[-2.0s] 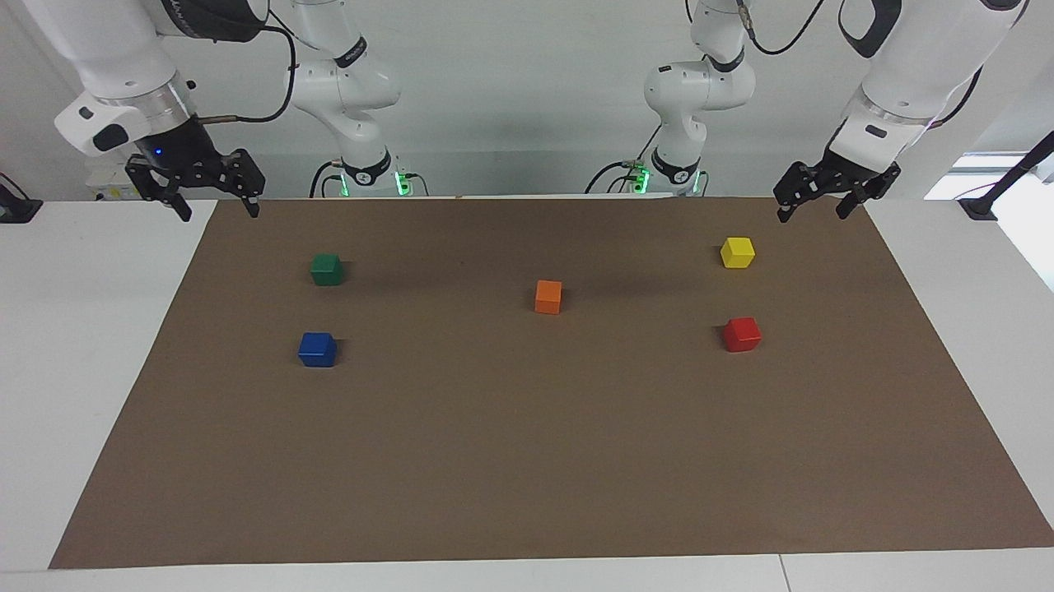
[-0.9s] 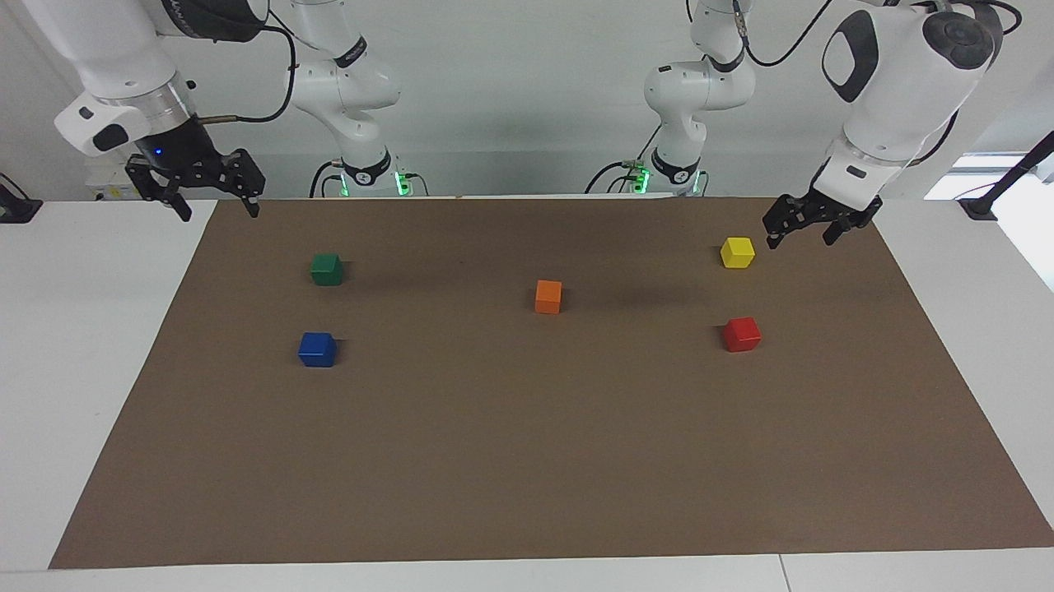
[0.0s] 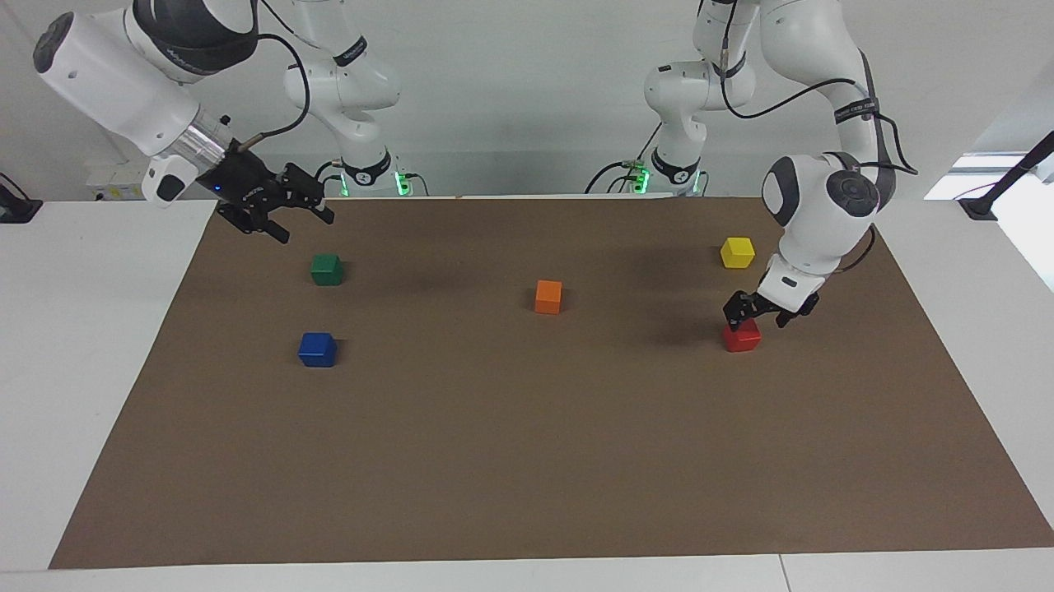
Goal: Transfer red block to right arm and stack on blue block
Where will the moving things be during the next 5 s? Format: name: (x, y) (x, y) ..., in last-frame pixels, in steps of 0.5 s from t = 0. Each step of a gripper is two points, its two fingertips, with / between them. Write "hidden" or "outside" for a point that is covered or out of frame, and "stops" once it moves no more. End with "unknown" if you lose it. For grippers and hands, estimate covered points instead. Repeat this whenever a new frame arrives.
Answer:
red block: (743, 334) (743, 334) (743, 334) (743, 317) (714, 268) (671, 219) (600, 221) (577, 209) (555, 214) (545, 219) (545, 219)
robot's left gripper: (735, 328)/(778, 324) (729, 339)/(771, 334) (723, 344)/(758, 340) (737, 328)/(758, 319) (715, 284)/(728, 266) (669, 241)/(670, 217) (600, 244)/(595, 219) (589, 234)/(581, 209) (550, 234)/(543, 211) (545, 241)/(538, 219) (545, 241)/(538, 219)
robot's right gripper: (290, 238)/(331, 220) (345, 249)/(365, 217) (400, 241)/(400, 202) (447, 209)/(425, 170) (477, 208)/(439, 180) (525, 199)/(481, 181) (531, 205)/(488, 189) (540, 232)/(501, 216) (558, 239)/(523, 219) (570, 229)/(538, 211) (567, 233)/(536, 216)

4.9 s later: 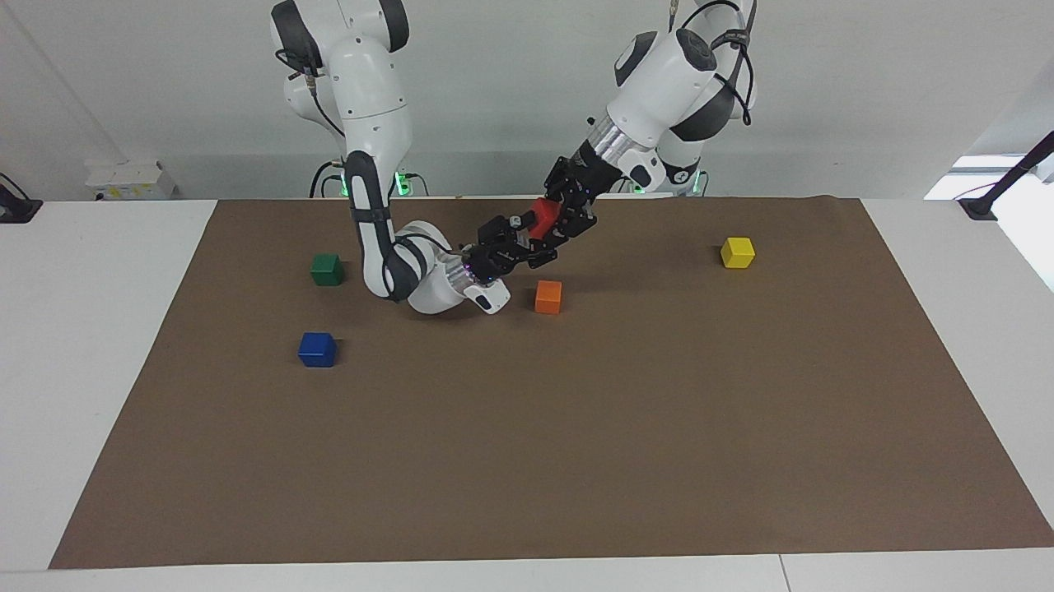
red block: (545, 219) (545, 219) (545, 219) (545, 224) (545, 233) (530, 237) (504, 250) (457, 271) (393, 293) (343, 311) (312, 325)
robot's left gripper: (545, 241)/(538, 219) (547, 241)/(539, 219) (553, 242)/(543, 215) (640, 265)/(618, 227) (738, 281)/(719, 246) (775, 278)/(781, 247) (790, 254)/(827, 233) (796, 255)/(845, 243) (783, 248)/(834, 238) stops
robot's right gripper: (567, 233)/(536, 216) (564, 229)/(543, 217) (565, 226)/(544, 214) (566, 227)/(546, 215) (565, 240)/(550, 225) (551, 247)/(544, 228) (522, 256)/(529, 237) (460, 287)/(479, 275) (378, 310)/(407, 305) (310, 319)/(341, 318) (304, 337)/(333, 339)

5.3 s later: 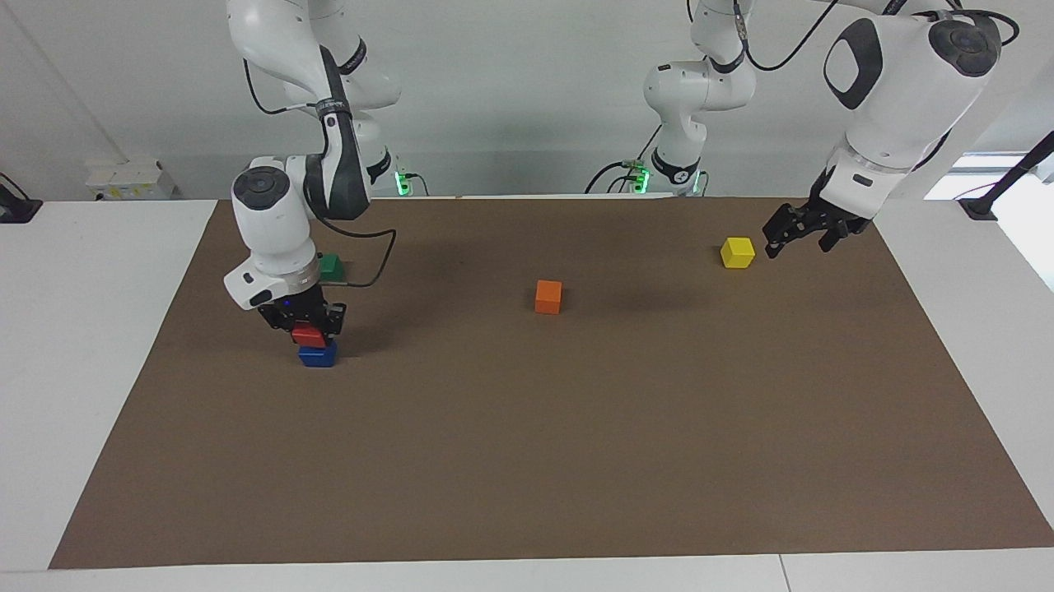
robot's right gripper: (299, 340)/(327, 343) (293, 346)/(321, 349) (301, 346)/(328, 348) (301, 346)/(328, 348) (295, 347)/(326, 349) (284, 345)/(331, 347) (253, 317)/(306, 319) (229, 242)/(288, 241) (208, 193)/(269, 191) stops

